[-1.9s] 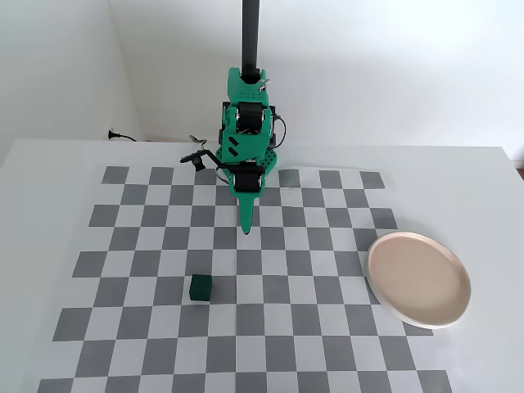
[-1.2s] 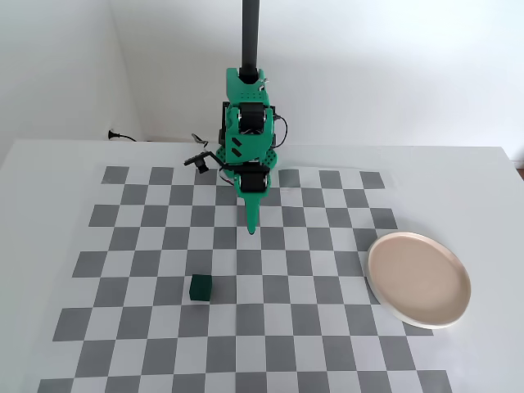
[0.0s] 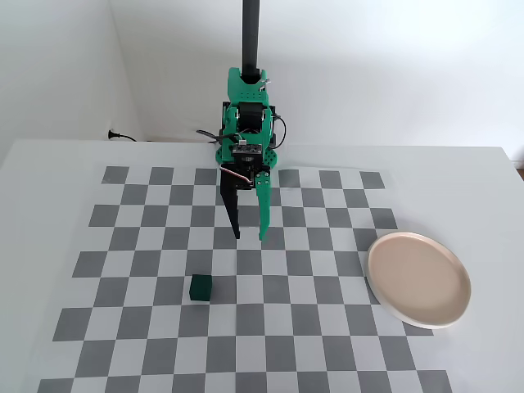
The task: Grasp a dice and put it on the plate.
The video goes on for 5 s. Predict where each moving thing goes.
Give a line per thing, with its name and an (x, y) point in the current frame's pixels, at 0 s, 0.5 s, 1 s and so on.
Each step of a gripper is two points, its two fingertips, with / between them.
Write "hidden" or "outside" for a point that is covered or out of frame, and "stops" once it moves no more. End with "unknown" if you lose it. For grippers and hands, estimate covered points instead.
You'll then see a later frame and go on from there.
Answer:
dark green cube: (201, 287) (201, 287) (201, 287) (201, 287) (201, 287) (201, 287) (201, 287) (201, 287) (230, 272) (305, 219) (354, 214)
gripper: (239, 240)/(256, 241) (239, 241)/(273, 242) (224, 247)/(263, 251) (177, 265)/(215, 276) (174, 275)/(210, 286) (181, 281)/(217, 290) (187, 293)/(221, 301) (190, 295)/(207, 298) (218, 283)/(236, 285) (297, 233)/(314, 229) (349, 226)/(363, 218)

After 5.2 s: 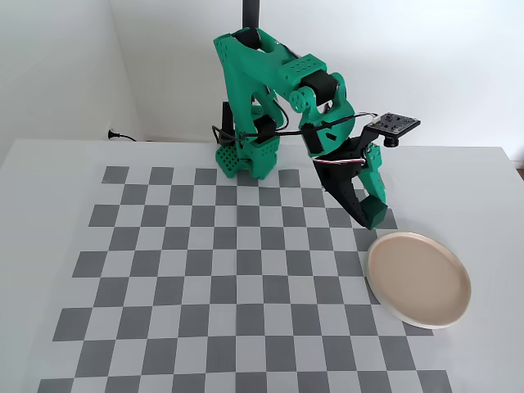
dark green cube: (373, 211) (412, 239) (427, 260) (428, 272) (456, 284) stops
gripper: (367, 227)/(380, 218) (407, 253)/(418, 242) (430, 272)/(439, 261) (435, 272)/(447, 257) (426, 271)/(439, 255) (417, 222)/(417, 222) (365, 169)/(365, 169) (302, 184)/(302, 184) (282, 210)/(282, 210) (258, 240)/(258, 240) (253, 236)/(253, 236)

